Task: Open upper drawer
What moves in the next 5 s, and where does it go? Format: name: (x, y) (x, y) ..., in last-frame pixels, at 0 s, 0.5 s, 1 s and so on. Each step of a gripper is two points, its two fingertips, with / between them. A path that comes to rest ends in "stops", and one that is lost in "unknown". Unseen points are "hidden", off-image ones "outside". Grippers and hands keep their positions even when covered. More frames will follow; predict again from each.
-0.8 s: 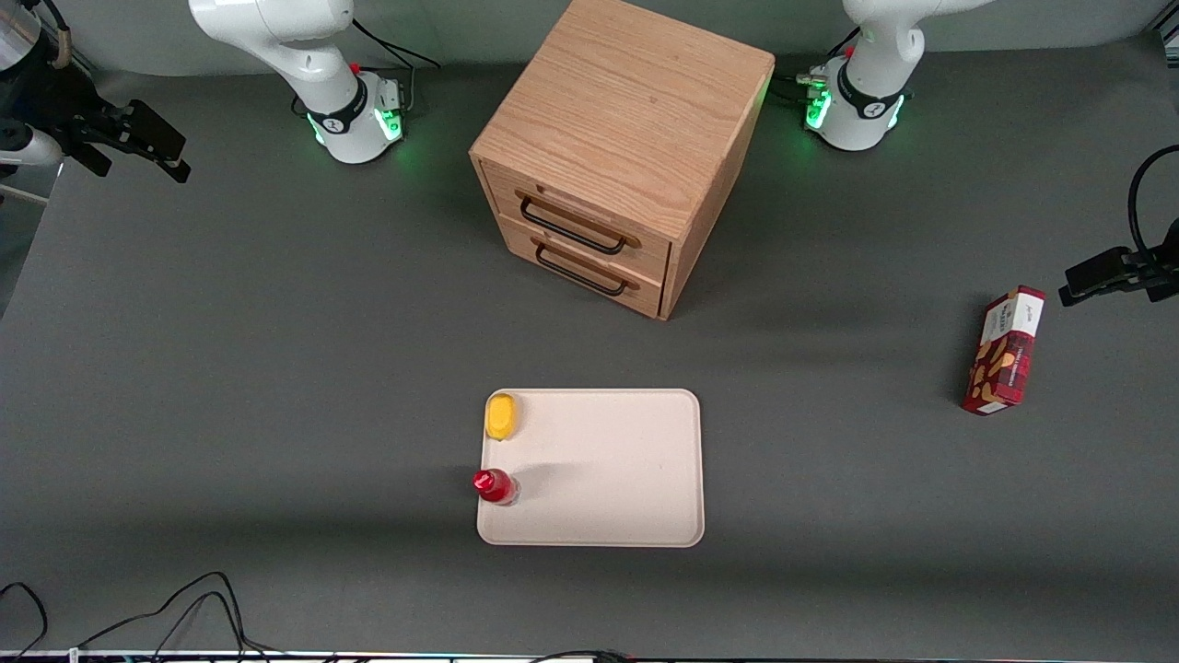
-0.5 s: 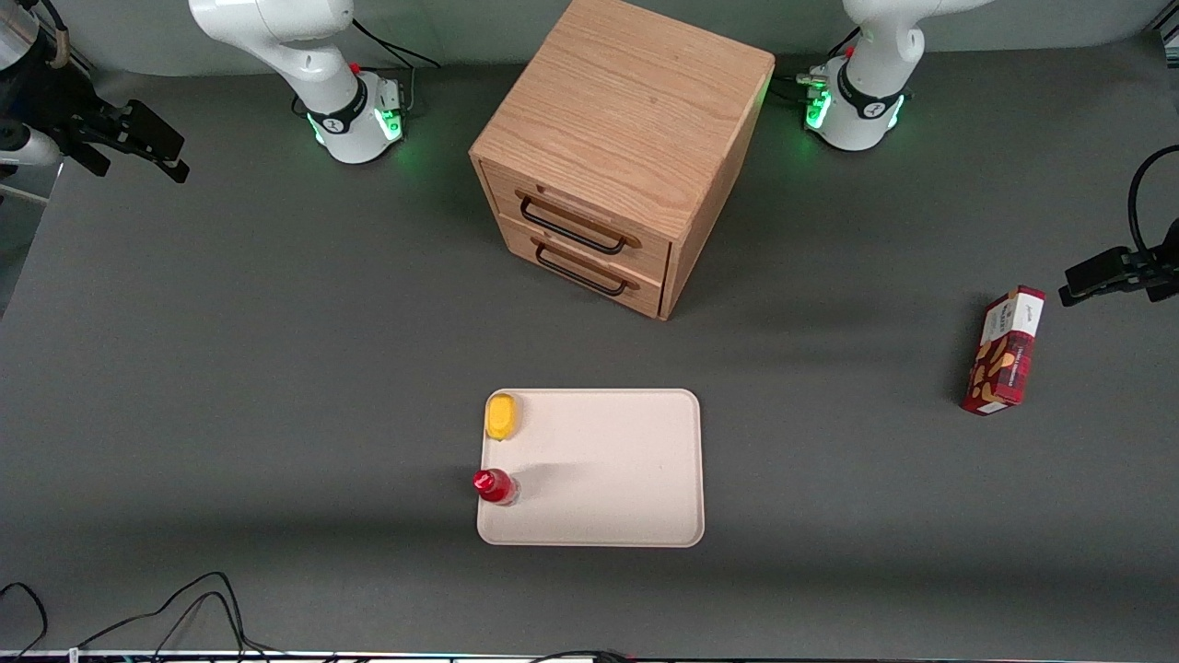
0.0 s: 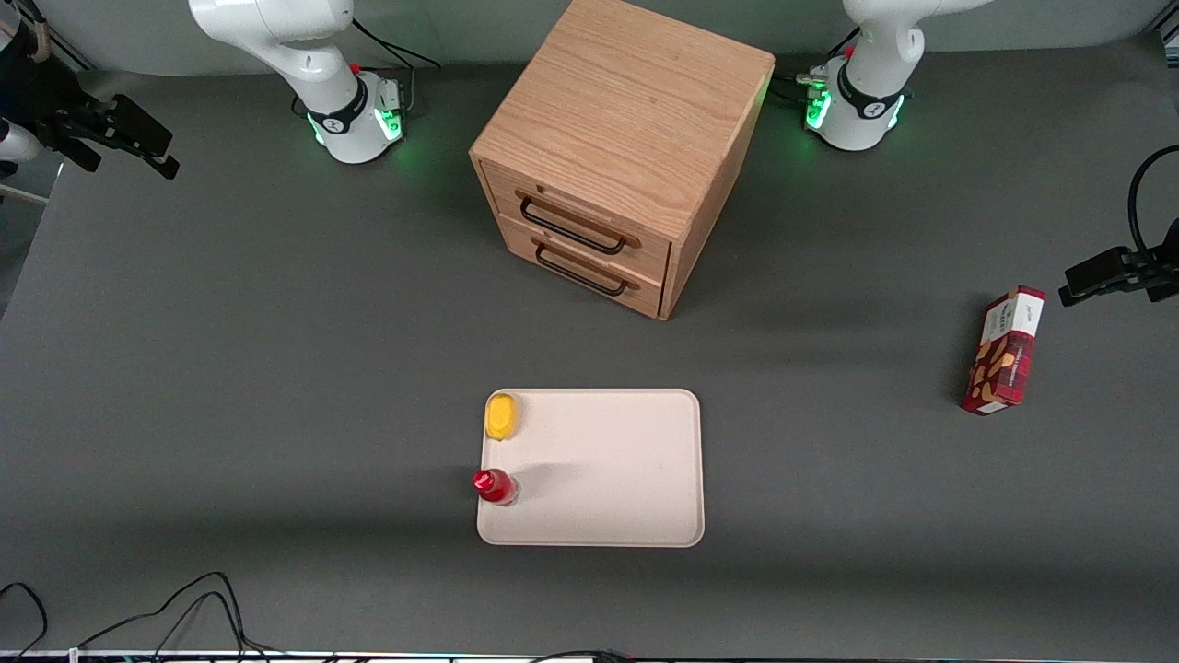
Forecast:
upper wooden drawer with black handle: (617, 153) (617, 153) (617, 153) (617, 153) (617, 153) (617, 153) (617, 153) (616, 156) (614, 159) (601, 184) (584, 213)
gripper: (100, 167)/(171, 173) (134, 154)/(202, 153) (216, 171)/(271, 119) (408, 206)/(441, 142) (498, 271)/(526, 216) (535, 279)/(561, 227) (546, 280)/(571, 230) (550, 282)/(576, 232) (549, 284)/(575, 234) (533, 317)/(561, 269) (516, 350)/(547, 303)

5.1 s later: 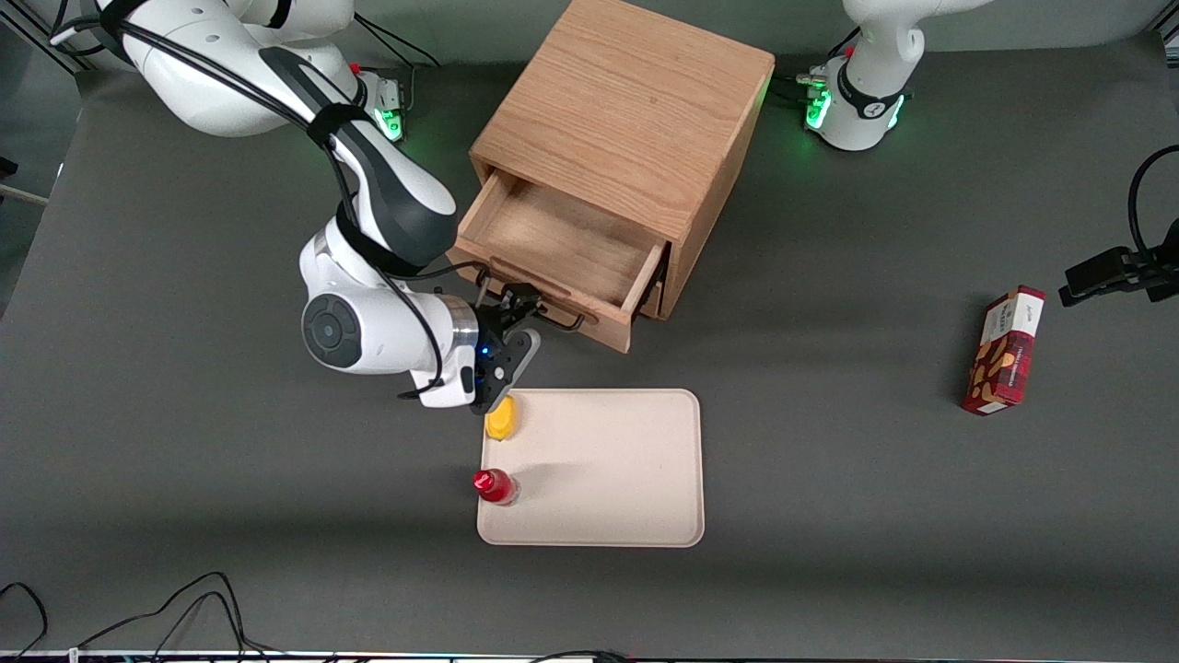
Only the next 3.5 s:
upper wooden drawer with black handle: (580, 219) (565, 245) (552, 268) (543, 284) stops
gripper: (512, 356)/(543, 309) (489, 380)/(522, 334) (479, 405)/(512, 360) (455, 427)/(489, 382) (437, 437)/(472, 389) (343, 402)/(393, 344) (150, 237)/(238, 195) (57, 102)/(146, 87)

